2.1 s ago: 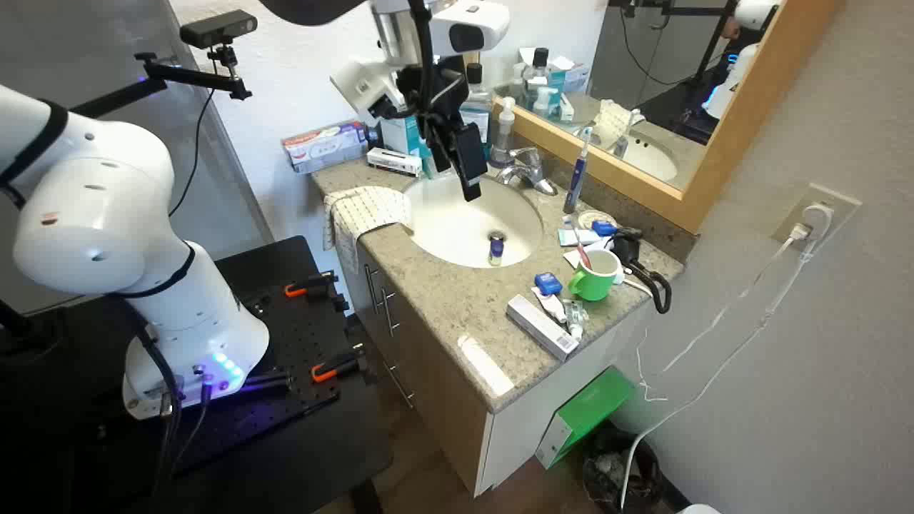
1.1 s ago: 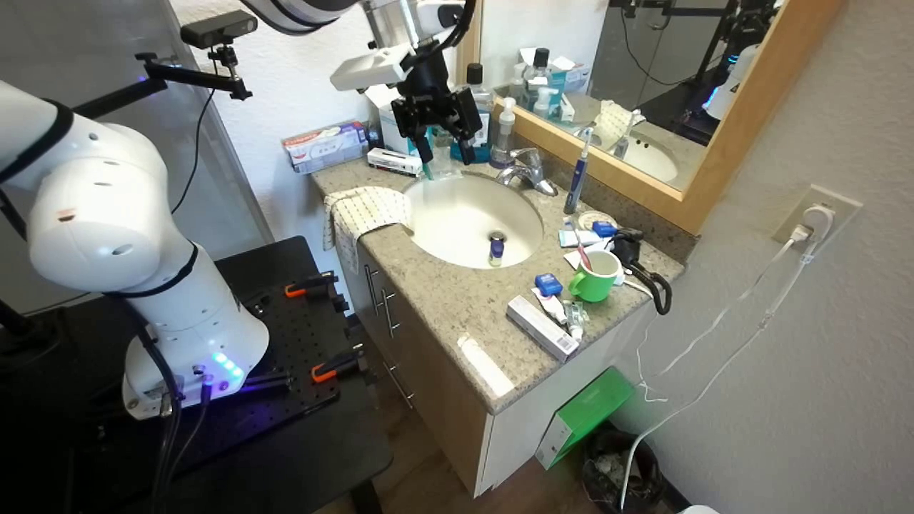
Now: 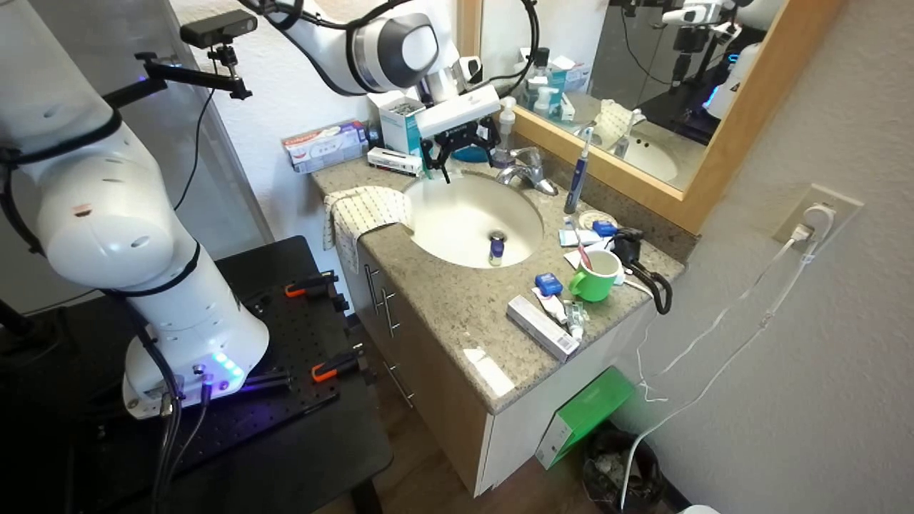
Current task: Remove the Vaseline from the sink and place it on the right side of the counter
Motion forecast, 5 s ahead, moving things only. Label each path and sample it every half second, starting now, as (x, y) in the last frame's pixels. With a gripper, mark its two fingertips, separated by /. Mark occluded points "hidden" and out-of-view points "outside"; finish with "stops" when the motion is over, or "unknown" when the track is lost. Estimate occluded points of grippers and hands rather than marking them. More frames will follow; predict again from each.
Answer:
gripper: (490, 165)/(451, 180) (502, 189)/(467, 201) (512, 214)/(478, 223) (519, 233)/(484, 239) (517, 234)/(483, 240) (506, 234)/(474, 239) (512, 240)/(482, 245) (514, 240)/(485, 244) (512, 239)/(484, 243) (498, 248)/(469, 252) (499, 249)/(469, 254)

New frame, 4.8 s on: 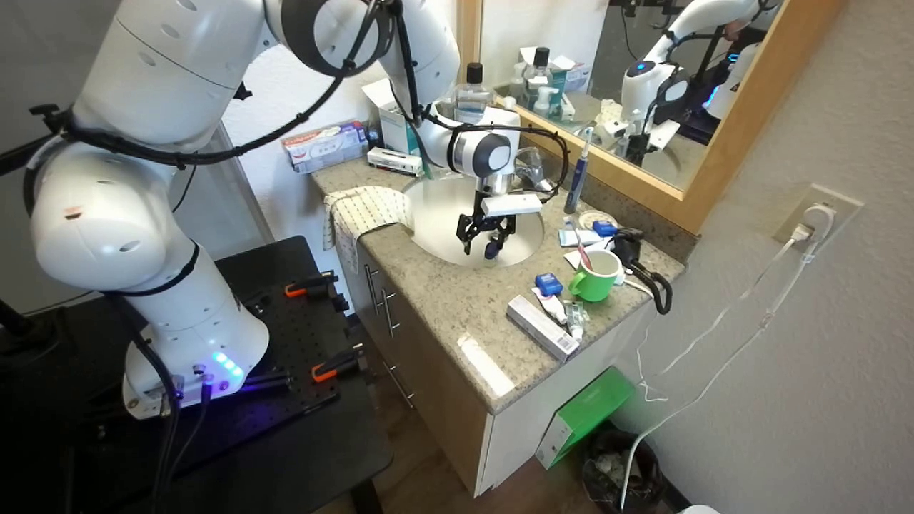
gripper: (498, 249)/(469, 253) (499, 250)/(468, 253) (493, 251)/(461, 249) (495, 255)/(462, 249) (496, 241)/(462, 236) (497, 240)/(464, 237) (500, 245)/(467, 243) (508, 245)/(475, 243) (510, 248)/(477, 245) (511, 262)/(477, 258) (510, 264)/(476, 260)

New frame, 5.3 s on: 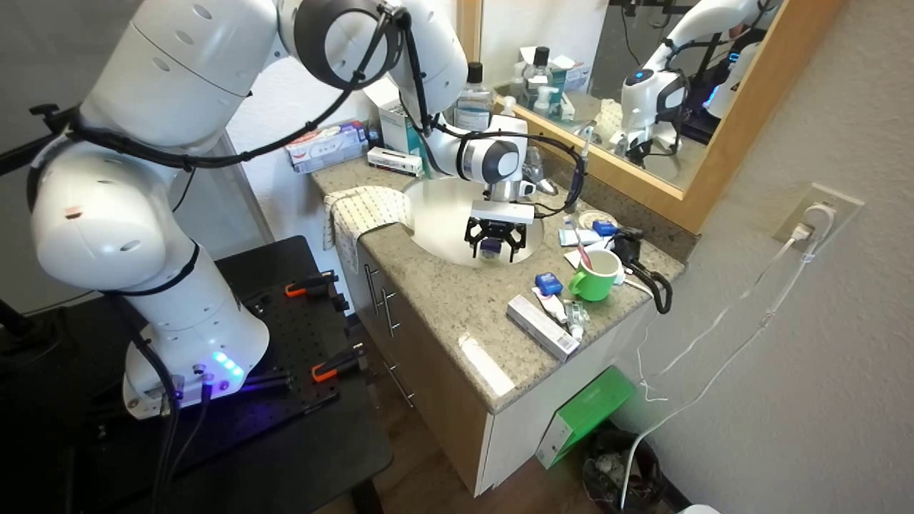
gripper: (510, 261)/(477, 257) (512, 246)/(479, 249) (515, 241)/(486, 253) (513, 240)/(489, 255) (507, 244)/(484, 260) (512, 238)/(493, 257) (499, 234)/(483, 253) (499, 241)/(483, 258) (495, 248)/(486, 258) (494, 255)/(486, 262) (495, 240)/(485, 245)

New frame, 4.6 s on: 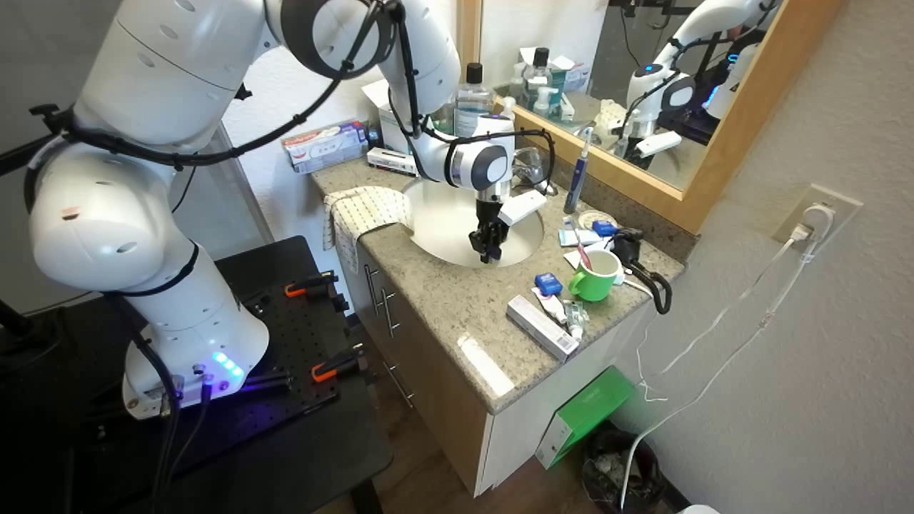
small Vaseline jar with blue lid: (490, 251) (491, 234) (498, 234) (511, 236) (533, 237) (548, 238) (552, 244) stops
gripper: (495, 255)/(486, 262) (495, 235)/(484, 240) (497, 228)/(483, 232) (517, 239)/(502, 240) (545, 241)/(529, 240) (553, 241)/(537, 239) (558, 249)/(542, 245) (562, 249)/(546, 245) (567, 247)/(541, 241) (573, 240)/(536, 232) (576, 216)/(538, 215)

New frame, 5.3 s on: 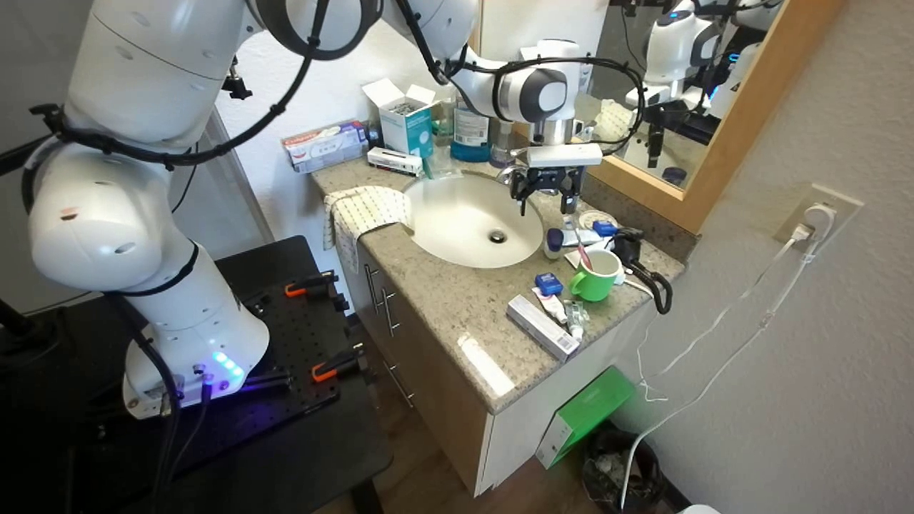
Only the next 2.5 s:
gripper: (562, 212)/(525, 215) (526, 224)/(491, 233) (504, 231)/(470, 242) (502, 229)/(469, 241) (490, 224)/(458, 237) (487, 226)/(455, 238)

